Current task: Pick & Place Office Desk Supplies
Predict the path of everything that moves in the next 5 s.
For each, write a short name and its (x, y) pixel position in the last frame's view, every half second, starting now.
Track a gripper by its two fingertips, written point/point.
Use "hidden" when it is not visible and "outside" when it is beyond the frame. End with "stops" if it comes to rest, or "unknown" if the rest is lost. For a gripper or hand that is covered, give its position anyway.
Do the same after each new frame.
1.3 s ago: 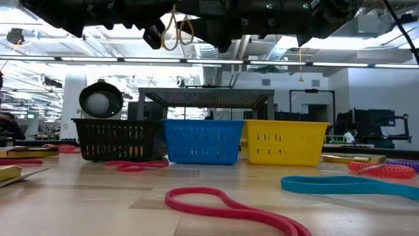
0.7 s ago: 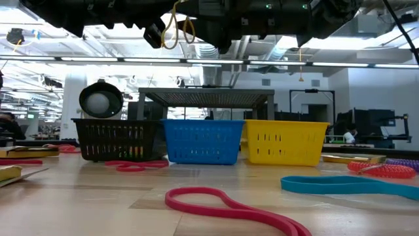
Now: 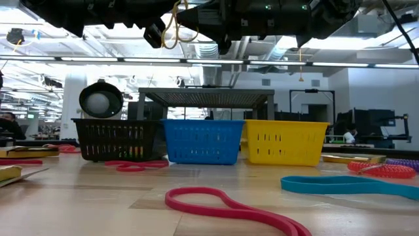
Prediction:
thin yellow rubber band: (179, 24) hidden hidden hidden hidden (197, 77) (204, 77) (208, 86) (211, 87) (208, 107) (206, 128)
robot's left gripper: outside (181, 3)/outside outside (167, 7)/outside (159, 18)/(152, 6) outside outside outside outside (139, 4)/outside (140, 5)/outside
robot's right gripper: (178, 18)/(178, 18) (178, 19)/(178, 19) (183, 10)/(183, 10) (199, 4)/(199, 4) (208, 45)/(208, 45) (201, 70)/(201, 70) (203, 73)/(203, 73) (208, 80)/(208, 80) (206, 86)/(206, 86) (191, 120)/(191, 120) (208, 133)/(208, 133)

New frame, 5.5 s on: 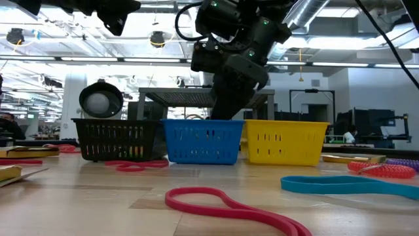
thin yellow rubber band: (206, 132) (201, 129) (200, 130) (200, 135) (200, 135) (200, 134) (201, 133) (202, 139) (202, 143) stops
robot's left gripper: (140, 6)/outside (140, 6)/outside (140, 6)/outside (140, 6)/outside (140, 6)/outside (140, 14)/(130, 2) (142, 4)/outside stops
robot's right gripper: (209, 133)/(209, 133) (204, 130)/(204, 130) (203, 128)/(202, 129) (204, 128)/(202, 131) (206, 131)/(202, 128) (205, 124)/(203, 118) (212, 131)/(207, 124) (207, 124)/(204, 114) (208, 115)/(205, 104) (215, 46)/(211, 53) outside/(264, 13)

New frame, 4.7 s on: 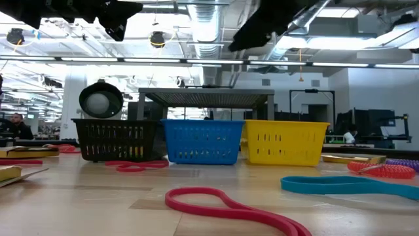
robot's left gripper: (141, 6)/outside (141, 6)/outside (139, 20)/(130, 8) (139, 16)/(130, 4) (139, 16)/(130, 3) (137, 15)/outside outside outside outside (81, 16)/outside (77, 70)/(75, 62)
robot's right gripper: (236, 38)/(231, 47) outside outside (298, 13)/(285, 35) (257, 57)/(250, 69) (276, 53)/(266, 61) (289, 73)/(281, 77) (289, 72)/(281, 77) (290, 71)/(282, 76) (296, 67)/(286, 73) (296, 67)/(286, 73)

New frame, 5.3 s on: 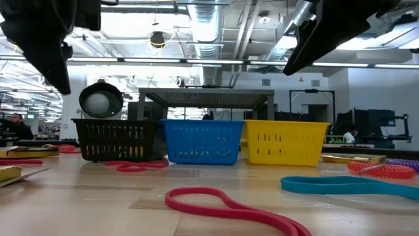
robot's left gripper: (70, 94)/(67, 89) (59, 120)/(57, 119) (52, 134)/(50, 137) (40, 138)/(38, 145) (41, 138)/(40, 144) (42, 141)/(42, 147) (45, 142)/(45, 148) (45, 142)/(45, 147) (44, 145)/(44, 146) (45, 146)/(45, 146) (46, 145)/(45, 150)

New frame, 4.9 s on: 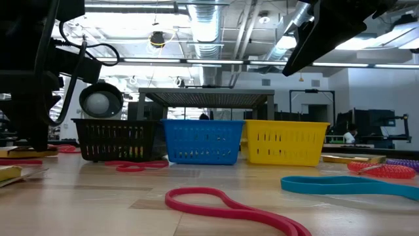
robot's left gripper: (46, 145)/(45, 150) (55, 137)/(55, 142) (43, 140)/(42, 147) (39, 144)/(38, 150) (39, 145)/(38, 150) (39, 146)/(38, 148) (32, 149)/(32, 149) (35, 129)/(35, 129) outside (14, 133)/(14, 133) (34, 126)/(35, 128)
robot's right gripper: (294, 68)/(285, 74) (294, 68)/(285, 74) (294, 68)/(285, 74) (294, 68)/(285, 74) (294, 68)/(285, 74) (294, 68)/(285, 74) (294, 68)/(285, 74) (294, 68)/(285, 74) (295, 84)/(287, 86) (299, 99)/(291, 97) (298, 98)/(290, 96)

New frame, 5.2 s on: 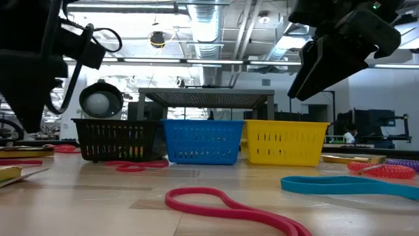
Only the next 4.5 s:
Crayola crayon box: (22, 152) (22, 152) (22, 153) (24, 153) (27, 146) (36, 130) (43, 110) (58, 76) (96, 34) (98, 19)
robot's left gripper: (34, 126)/(35, 132) (15, 142)/(14, 154) (20, 149)/(21, 158) (23, 151)/(24, 155) (22, 142)/(22, 142) (32, 110)/(32, 110) (36, 78)/(36, 78) (38, 45)/(38, 45) outside outside
robot's right gripper: (298, 98)/(290, 96) (298, 98)/(290, 96) (298, 98)/(290, 96) (298, 98)/(290, 96) (297, 97)/(289, 96) (294, 94)/(287, 94) (260, 58)/(252, 65) (221, 28)/(213, 45) (172, 23)/(165, 44) outside/(122, 12)

